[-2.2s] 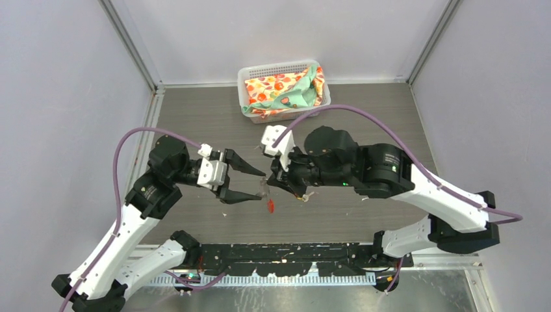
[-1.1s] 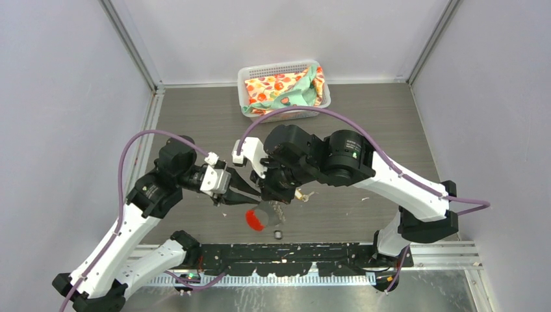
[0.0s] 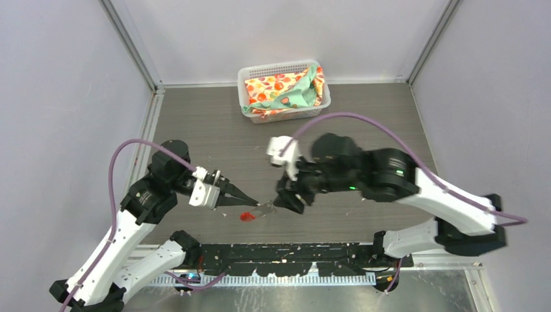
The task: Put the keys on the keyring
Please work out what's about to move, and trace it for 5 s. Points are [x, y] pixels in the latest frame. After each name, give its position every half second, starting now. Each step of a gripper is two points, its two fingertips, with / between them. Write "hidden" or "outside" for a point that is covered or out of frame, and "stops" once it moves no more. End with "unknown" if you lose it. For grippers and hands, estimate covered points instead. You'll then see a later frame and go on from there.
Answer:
metal keyring with red grip: [258, 212] [253, 217] [252, 222] [265, 205] [265, 206] [265, 207] [261, 206] [260, 206] [263, 207] [267, 208] [260, 209]
robot's left gripper: [258, 204]/[258, 204] [257, 200]/[256, 200] [255, 201]/[255, 202] [262, 190]/[262, 191] [263, 191]/[263, 192] [261, 189]/[261, 190] [258, 192]/[258, 193] stops
robot's right gripper: [274, 202]/[278, 184] [301, 197]/[305, 174] [292, 203]/[295, 179] [287, 189]/[297, 164] [275, 199]/[282, 176] [286, 161]/[304, 149] [302, 194]/[314, 189] [297, 195]/[305, 193] [296, 199]/[303, 196] stops

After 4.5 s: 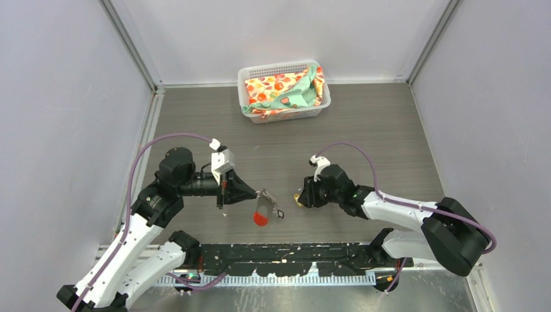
metal keyring with red grip: [267, 208] [259, 209] [257, 205] [258, 205] [260, 204] [259, 205] [261, 207] [258, 205] [259, 206] [259, 203] [261, 187]
key with yellow tag: [300, 197] [300, 198] [300, 199] [299, 200] [298, 201] [298, 202] [298, 202] [297, 201] [298, 200] [300, 193] [286, 191]
robot's left gripper: [256, 194]/[257, 194] [256, 194]/[257, 194] [256, 193]/[256, 194] [256, 192]/[256, 193] [256, 192]/[256, 192] [256, 192]/[256, 192] [256, 191]/[256, 192] [255, 192]/[255, 193] [255, 192]/[255, 193] [256, 191]/[256, 191] [256, 174]/[256, 175]
robot's right gripper: [299, 200]/[306, 198] [299, 202]/[304, 200] [300, 204]/[304, 202] [299, 206]/[304, 204] [300, 204]/[307, 204] [296, 210]/[303, 211] [303, 204]/[308, 205] [302, 201]/[306, 202] [302, 196]/[302, 196] [299, 189]/[299, 189] [288, 181]/[288, 181]

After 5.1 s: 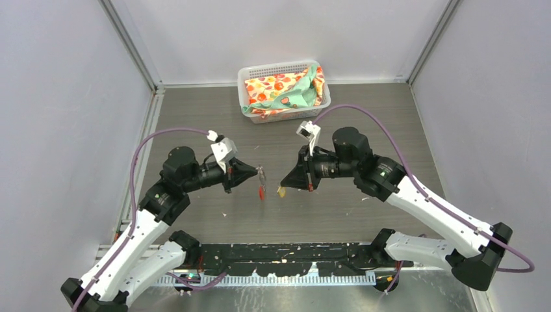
metal keyring with red grip: [262, 182] [263, 187] [259, 192] [262, 191] [265, 191] stops
key with yellow tag: [282, 190] [265, 186] [262, 184] [262, 186] [264, 185] [265, 184] [267, 184] [264, 186] [263, 186] [264, 183] [265, 182]
robot's right gripper: [282, 183]/[282, 183] [266, 179]/[266, 179] [264, 178]/[264, 178] [265, 179]/[265, 179] [267, 177]/[267, 177] [268, 175]/[268, 175] [269, 177]/[269, 177] [267, 180]/[267, 180] [266, 178]/[266, 178] stops

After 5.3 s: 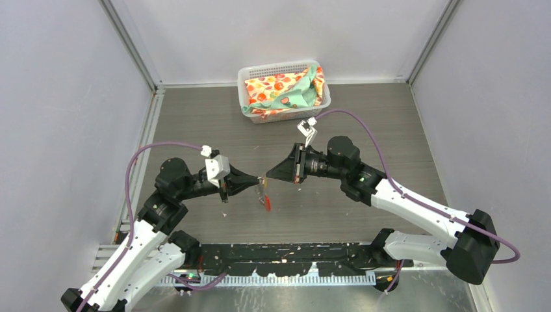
key with yellow tag: [265, 182] [266, 183] [267, 180] [269, 181] [266, 184] [263, 185] [263, 184] [264, 183] [264, 182] [274, 183] [302, 193]
robot's right gripper: [268, 174]/[268, 174] [268, 175]/[268, 175] [268, 173]/[268, 173] [268, 173]/[268, 173] [269, 176]/[269, 176] [266, 176]/[266, 176] [266, 175]/[266, 175] [266, 175]/[266, 175] [266, 174]/[266, 174] [275, 175]/[275, 175] [305, 183]/[305, 183]

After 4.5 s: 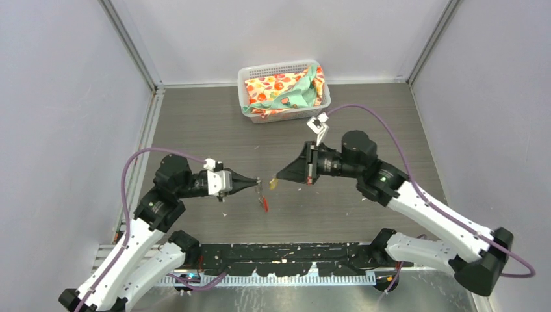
metal keyring with red grip: [262, 195] [254, 197] [251, 202] [257, 195] [265, 176] [264, 176] [265, 176] [265, 177] [264, 182] [265, 181] [267, 180]
key with yellow tag: [275, 183] [304, 194] [296, 191] [285, 181] [276, 173] [268, 173] stops
robot's left gripper: [257, 182]/[257, 182] [250, 180]/[249, 181] [246, 190]/[246, 190] [255, 170]/[255, 171] [256, 164]/[257, 165] [258, 159]/[258, 160] [257, 161]/[258, 162] [257, 163]/[258, 163] [258, 166]/[258, 166] stops
robot's right gripper: [278, 175]/[278, 175] [305, 183]/[305, 183] [299, 182]/[299, 182] [286, 174]/[286, 174] [279, 159]/[279, 159] [268, 166]/[268, 166] stops

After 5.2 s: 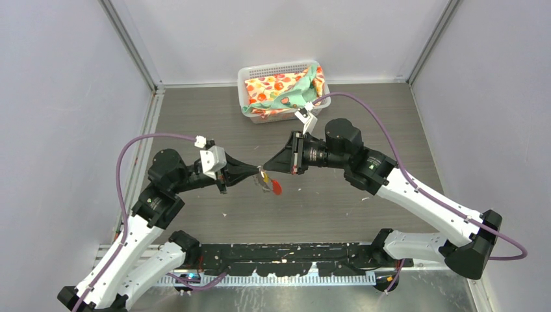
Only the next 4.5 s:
metal keyring with red grip: [268, 181] [263, 183] [267, 184] [267, 188] [265, 189] [261, 182] [244, 170] [220, 173] [210, 175] [209, 171]
key with yellow tag: [264, 175] [266, 177] [268, 178] [264, 186] [255, 202] [243, 214] [234, 217] stops
robot's left gripper: [258, 169]/[258, 169] [259, 170]/[259, 170] [259, 172]/[259, 172] [259, 173]/[259, 173] [260, 173]/[260, 174] [257, 168]/[257, 169] [234, 153]/[235, 153] [213, 155]/[214, 155] [202, 156]/[202, 156] [199, 157]/[199, 157]
robot's right gripper: [265, 166]/[265, 166] [265, 166]/[265, 166] [265, 167]/[265, 167] [265, 168]/[265, 168] [263, 168]/[263, 168] [265, 170]/[266, 170] [269, 221]/[279, 204] [244, 223]/[247, 208] [229, 219]/[230, 206] [231, 226]/[231, 215]

